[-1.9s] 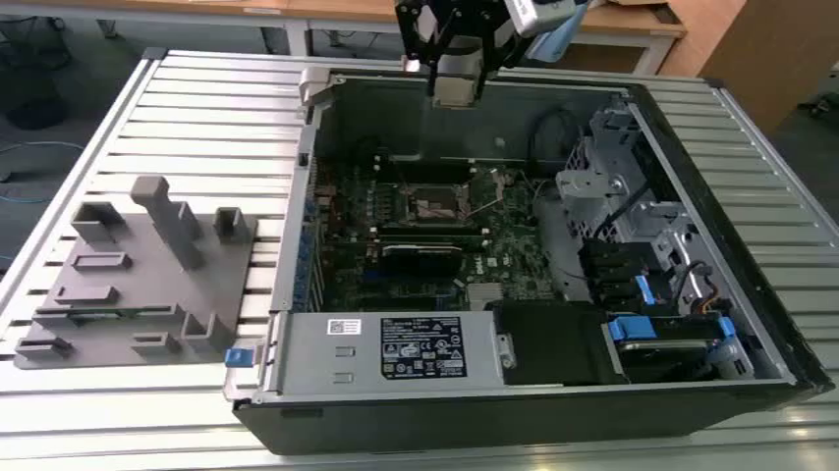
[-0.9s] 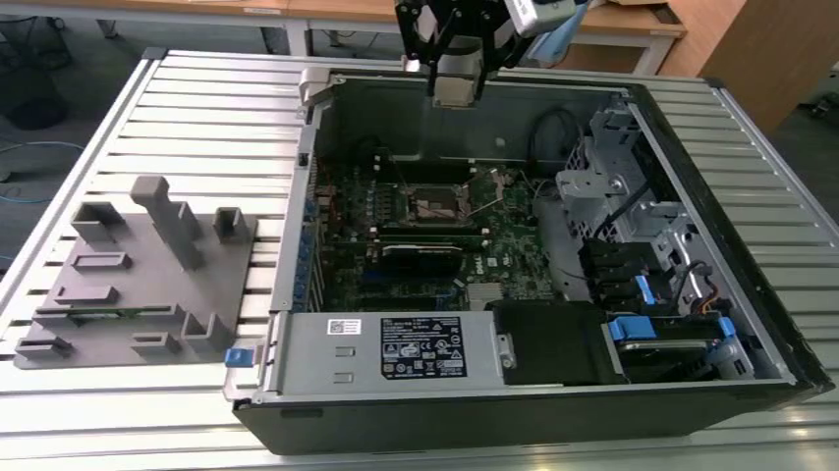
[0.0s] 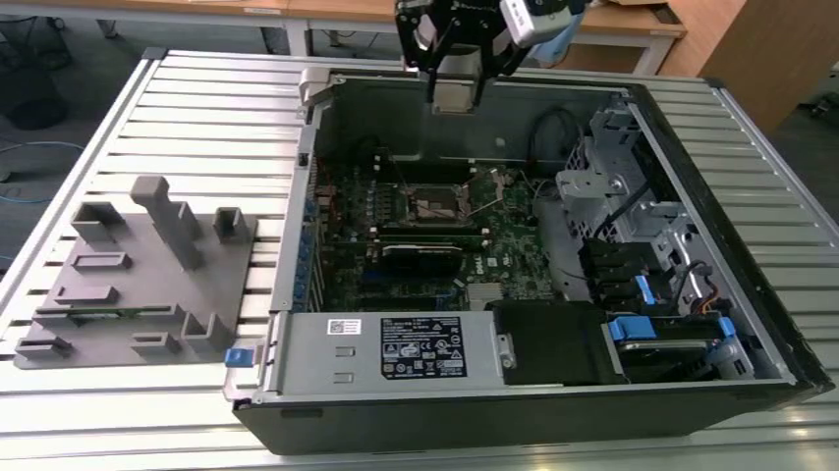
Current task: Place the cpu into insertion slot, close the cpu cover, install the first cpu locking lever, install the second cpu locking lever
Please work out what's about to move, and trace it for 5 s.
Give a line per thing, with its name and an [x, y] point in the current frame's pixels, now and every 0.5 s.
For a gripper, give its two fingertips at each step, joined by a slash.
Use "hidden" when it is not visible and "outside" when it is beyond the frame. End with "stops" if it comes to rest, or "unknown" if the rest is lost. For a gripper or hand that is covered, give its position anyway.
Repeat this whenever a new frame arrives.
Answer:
square silver CPU: [452, 98] [452, 102] [451, 106] [450, 110] [449, 115] [449, 118] stops
gripper: [470, 115]/[432, 113] [469, 121]/[431, 119] [469, 122]/[431, 121] [468, 126]/[431, 124] [467, 131]/[430, 129] [467, 134]/[430, 133] stops

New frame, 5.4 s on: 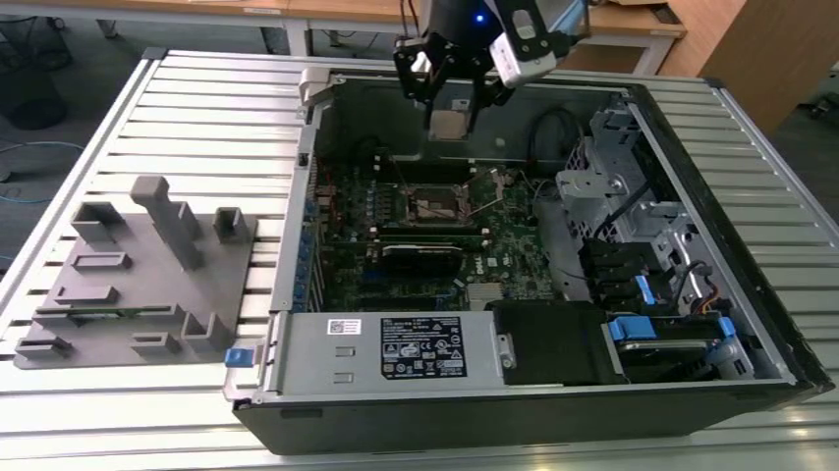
square silver CPU: [447, 126] [447, 130] [446, 134] [446, 138] [446, 140] [446, 143] [445, 144] stops
gripper: [466, 140]/[429, 139] [464, 146]/[429, 144] [464, 151]/[428, 150] [464, 153]/[429, 152] [463, 155]/[428, 154] [463, 158]/[428, 157] stops

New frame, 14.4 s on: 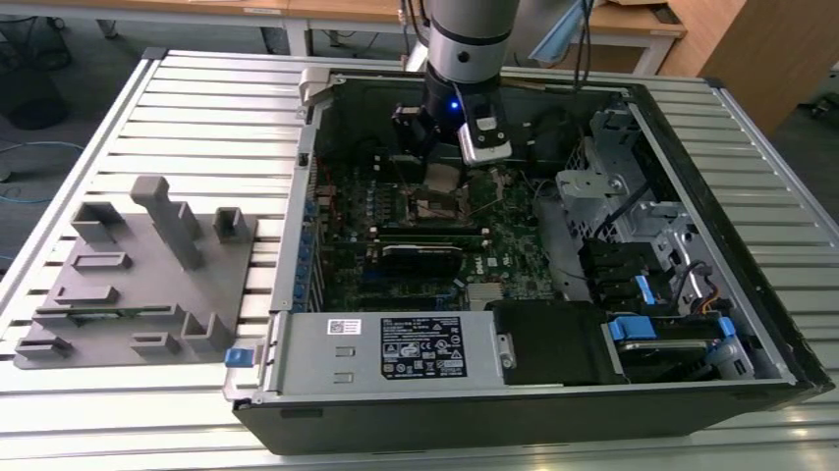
gripper: [459, 193]/[428, 187] [460, 195]/[429, 187] [460, 197]/[430, 186] [461, 199]/[432, 186] [461, 201]/[433, 186] [461, 202]/[435, 187] [461, 204]/[437, 187] [461, 206]/[438, 187] stops

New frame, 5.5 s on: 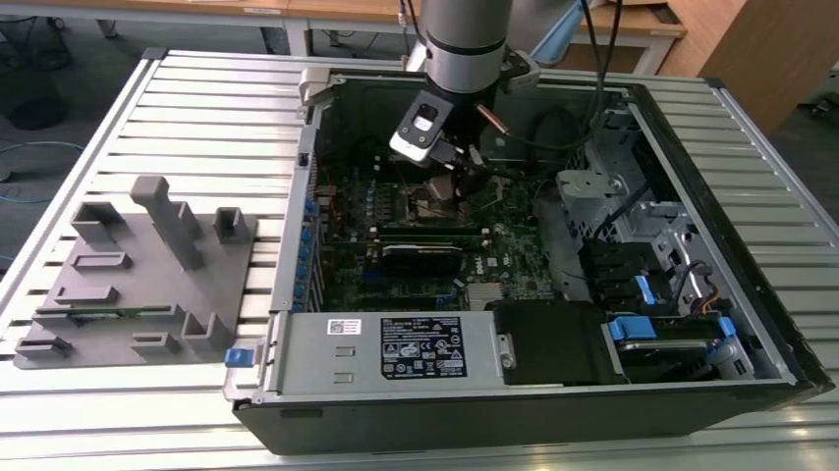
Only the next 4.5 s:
gripper: [459, 212]/[444, 189] [458, 213]/[445, 190] [457, 214]/[447, 190] [456, 215]/[449, 191] [455, 216]/[450, 192] [455, 216]/[450, 192] [452, 215]/[448, 191] [451, 216]/[447, 192] [443, 217]/[439, 192] [441, 217]/[438, 192]

